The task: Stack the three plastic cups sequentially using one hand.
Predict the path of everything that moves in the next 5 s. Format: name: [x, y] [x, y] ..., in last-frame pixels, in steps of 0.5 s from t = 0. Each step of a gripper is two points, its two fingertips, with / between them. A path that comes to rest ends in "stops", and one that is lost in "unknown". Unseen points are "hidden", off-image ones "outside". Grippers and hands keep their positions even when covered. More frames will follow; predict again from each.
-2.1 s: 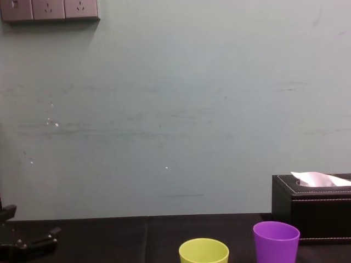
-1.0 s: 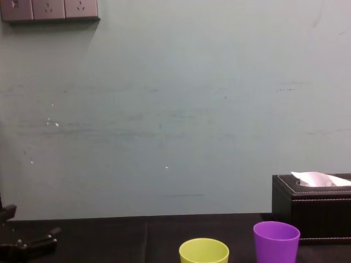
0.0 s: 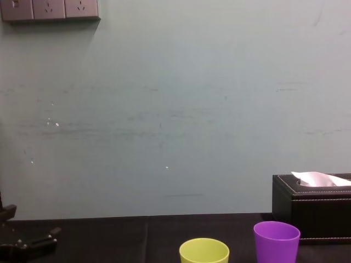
blue plastic cup: hidden hidden hidden [316, 260] [327, 227] [313, 189] [297, 187] [285, 188] [282, 193] [280, 201] [278, 209]
right gripper: outside outside outside outside [315, 227]/[341, 211] [296, 185]/[323, 172] [280, 184]/[307, 172] [268, 185]/[295, 173] [265, 190]/[291, 178] [264, 197]/[289, 185] [262, 206]/[287, 193]

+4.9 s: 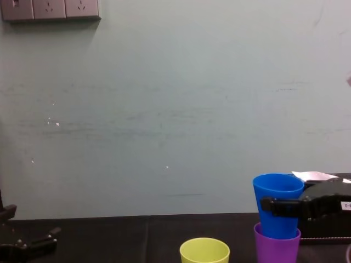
blue plastic cup: [279, 207] [277, 216] [277, 229] [278, 241] [277, 244] stops
right gripper: [262, 204]/[287, 191] [260, 214]/[285, 201] [259, 217]/[287, 201] [257, 219]/[290, 200] [259, 212]/[292, 193] [271, 215]/[302, 191] [271, 254]/[301, 227] [277, 262]/[311, 258] [267, 262]/[295, 262] [238, 262]/[265, 262] [218, 262]/[246, 261]

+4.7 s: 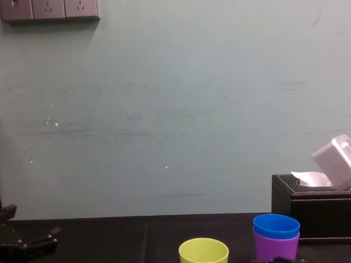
yellow-green plastic cup: [204, 253] [204, 253] [204, 253] [204, 253] [204, 253] [204, 252] [203, 252] [203, 251] [212, 243] [231, 221] [250, 192]
right gripper: [225, 262]/[252, 262] [214, 262]/[243, 259] [203, 262]/[233, 255] [195, 262]/[225, 254] [188, 262]/[219, 254] [185, 262]/[215, 257] [187, 262]/[212, 262] [188, 262]/[212, 261] [197, 251]/[222, 243] [216, 220]/[243, 207] [236, 190]/[262, 178]

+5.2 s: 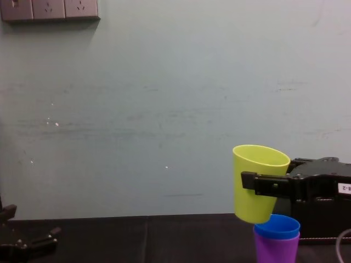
yellow-green plastic cup: [258, 182] [270, 184] [279, 184] [284, 188] [283, 193] [280, 198] [277, 203] [277, 209] [277, 218] [277, 228] [277, 238]
right gripper: [243, 180]/[270, 169] [255, 180]/[281, 170] [264, 181]/[290, 172] [269, 184]/[294, 175] [268, 189]/[294, 180] [266, 195]/[291, 185] [262, 201]/[287, 190] [260, 202]/[287, 190] [281, 206]/[306, 192] [307, 211]/[328, 195] [333, 215]/[350, 197]

